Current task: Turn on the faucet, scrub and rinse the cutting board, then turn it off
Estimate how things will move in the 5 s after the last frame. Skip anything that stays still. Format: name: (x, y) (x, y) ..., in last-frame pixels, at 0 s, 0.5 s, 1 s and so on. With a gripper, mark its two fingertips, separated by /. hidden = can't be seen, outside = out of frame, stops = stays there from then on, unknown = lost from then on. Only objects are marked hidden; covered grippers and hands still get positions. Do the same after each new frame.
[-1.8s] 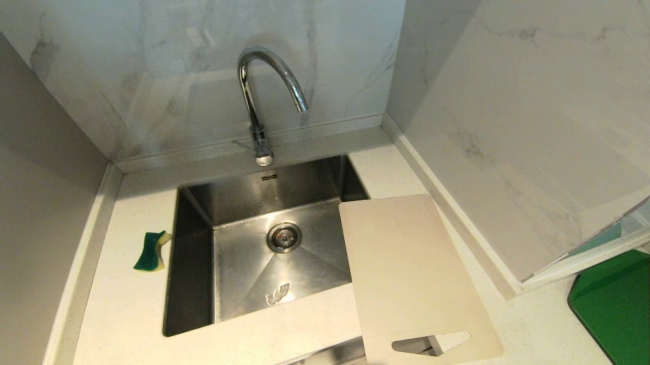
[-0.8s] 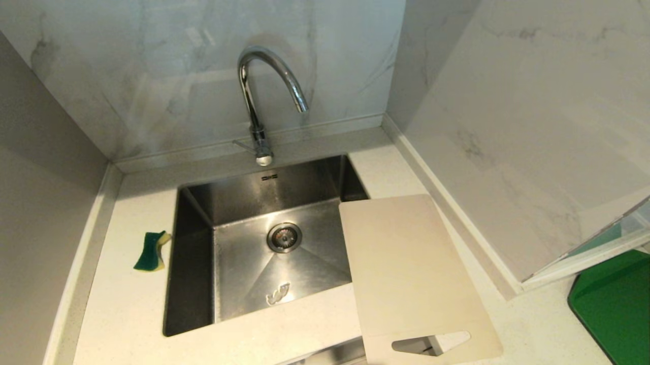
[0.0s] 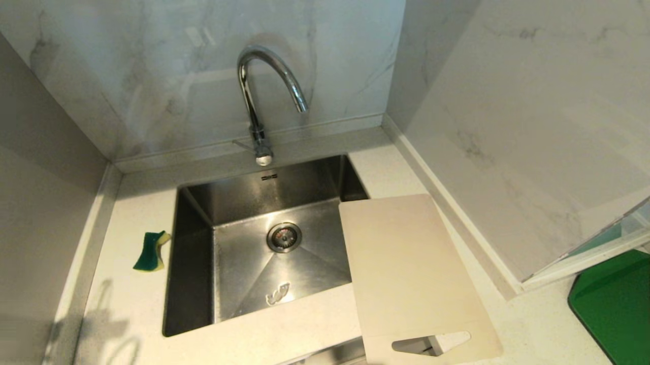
robot's left gripper: outside outside outside (38, 59)/(40, 59) (191, 117)/(191, 116) (218, 130)/(219, 129) (224, 135)/(225, 134) (221, 150)/(240, 135) (222, 151)/(249, 127) (223, 162)/(251, 134) (227, 167)/(251, 135)

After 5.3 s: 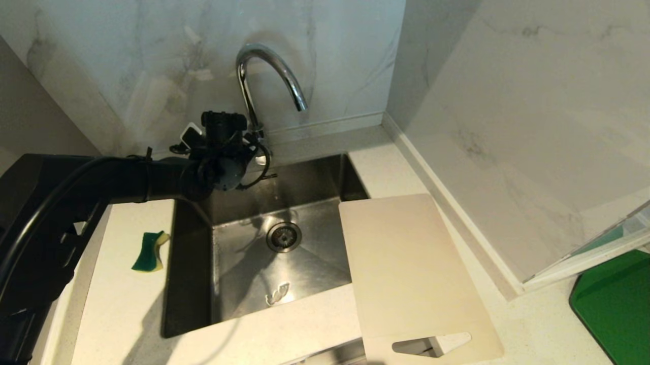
robot's left gripper: (226, 170)/(250, 138) (221, 164)/(246, 133) (224, 162)/(249, 133) (223, 161)/(249, 133) (220, 162)/(246, 135) (219, 164)/(245, 137) (218, 166)/(244, 140) (217, 168)/(242, 142) (217, 170)/(243, 145) (221, 177)/(246, 151) (225, 183)/(249, 156)

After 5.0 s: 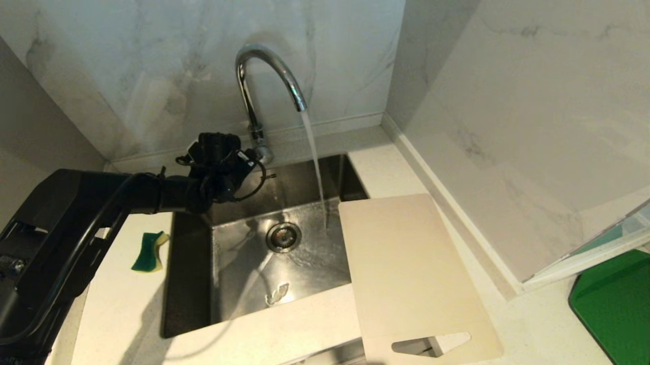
robot's left gripper: (225, 183)/(249, 156) (226, 181)/(251, 154) (221, 162)/(247, 133) (203, 147)/(236, 119) (171, 137)/(217, 119) (172, 131)/(196, 123) (138, 147)/(139, 146) (37, 195)/(39, 195) outside outside outside

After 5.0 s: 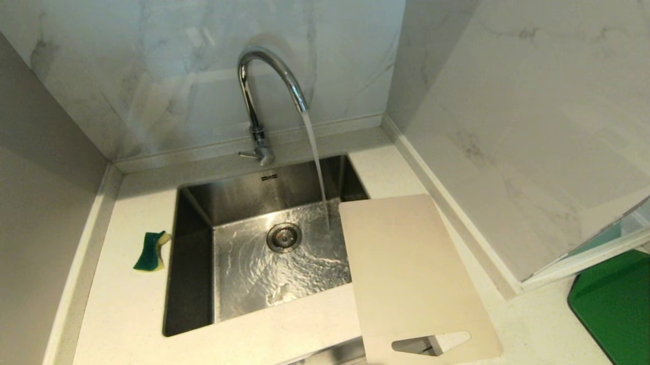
robot's left gripper: outside outside outside outside outside outside (93, 223)/(95, 223) (117, 241)/(146, 237) (125, 236)/(162, 229) (134, 242)/(173, 233) (143, 244)/(171, 238)

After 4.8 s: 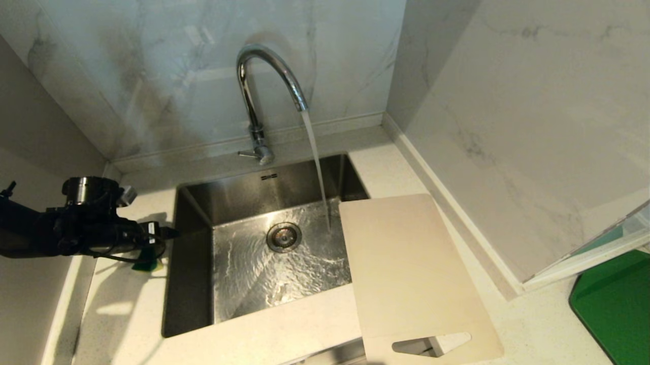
green and yellow sponge: (151, 251) (150, 251) (145, 242) (113, 215) (83, 194) hidden hidden hidden hidden hidden hidden
robot's left gripper: (138, 244)/(176, 236) (150, 243)/(165, 240) (157, 239)/(158, 238) (130, 206)/(132, 205) (50, 152)/(53, 151) outside outside outside outside outside outside

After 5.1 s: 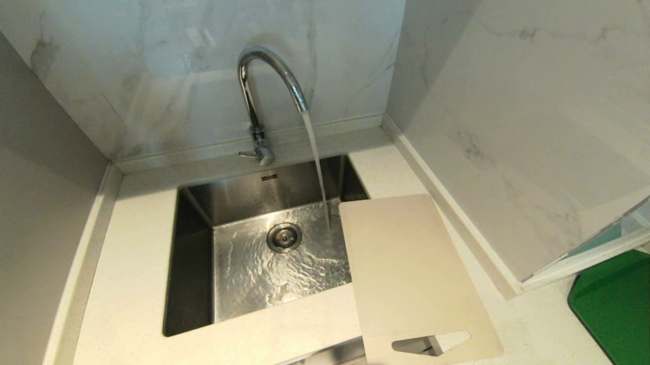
robot's right gripper: outside outside outside outside (572, 311)/(573, 310) (508, 356)/(528, 321) (458, 362)/(473, 308) outside/(443, 315) outside/(436, 322) outside/(427, 338) outside/(421, 351)

